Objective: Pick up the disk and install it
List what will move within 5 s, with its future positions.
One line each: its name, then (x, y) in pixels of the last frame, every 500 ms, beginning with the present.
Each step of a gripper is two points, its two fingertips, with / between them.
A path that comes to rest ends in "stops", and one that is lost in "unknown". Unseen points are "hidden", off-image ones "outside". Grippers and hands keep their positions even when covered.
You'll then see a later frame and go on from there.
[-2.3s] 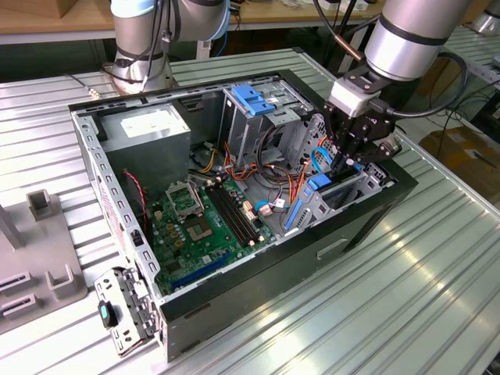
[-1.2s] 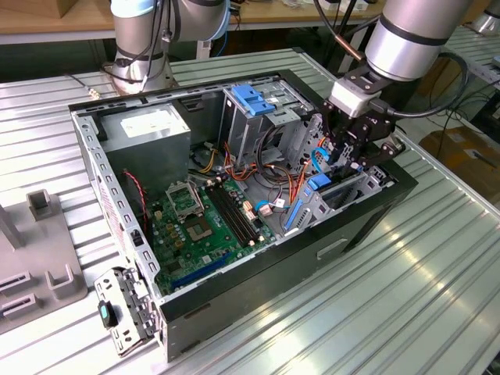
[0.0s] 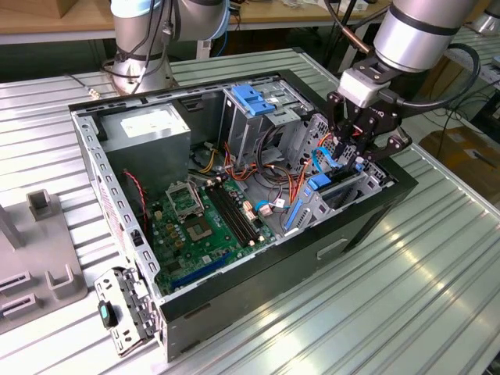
gripper: (339, 155)/(351, 165) (339, 155)/(351, 166) (342, 155)/(353, 165) (342, 154)/(353, 165) (342, 154)/(353, 165) (342, 154)/(353, 165) (344, 151)/(356, 161) (346, 148)/(357, 159) stops

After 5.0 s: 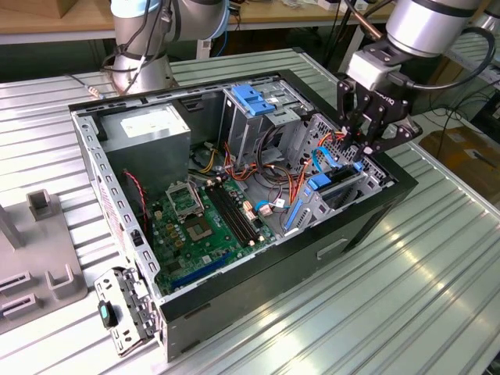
gripper: (347, 146)/(359, 157) (349, 145)/(361, 155) (349, 145)/(361, 155) (349, 144)/(361, 154) (347, 142)/(360, 151) (348, 139)/(360, 149) (352, 136)/(364, 145) (352, 136)/(365, 145) (351, 136)/(365, 144) (351, 135)/(365, 143) (354, 134)/(369, 141)

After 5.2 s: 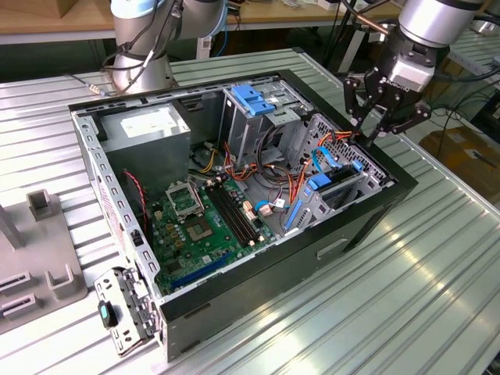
gripper: (354, 134)/(369, 140) (355, 134)/(369, 139) (354, 134)/(369, 138) (358, 133)/(373, 136) (358, 133)/(372, 136) (357, 134)/(371, 135) (356, 132)/(370, 134) (354, 129)/(367, 130) (355, 128)/(369, 130) (355, 128)/(369, 130) (359, 129)/(365, 130)

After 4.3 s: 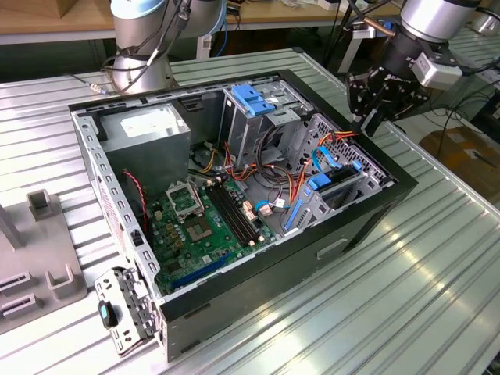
gripper: (355, 128)/(369, 130) (357, 129)/(367, 130) (359, 129)/(365, 130) (359, 129)/(364, 130) (359, 129)/(364, 130) (360, 129)/(363, 130) (360, 129)/(363, 130) (362, 126)/(365, 126) (361, 126)/(365, 126) (353, 129)/(356, 130) (349, 131)/(353, 131)

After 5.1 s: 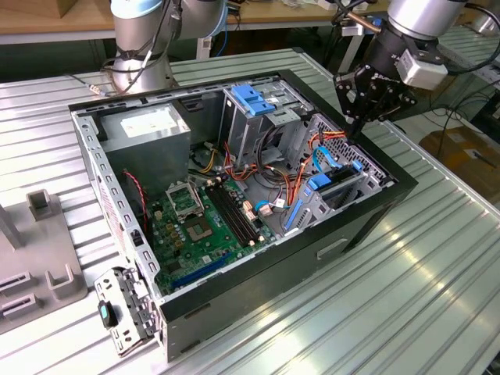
gripper: (349, 131)/(353, 132) (349, 132)/(353, 132) (350, 132)/(353, 133) (350, 132)/(354, 134) (350, 133)/(354, 135) (350, 134)/(354, 135) (351, 134)/(354, 136) (350, 134)/(353, 136) (347, 136)/(351, 138) (348, 137)/(351, 139) (352, 141)/(355, 143)

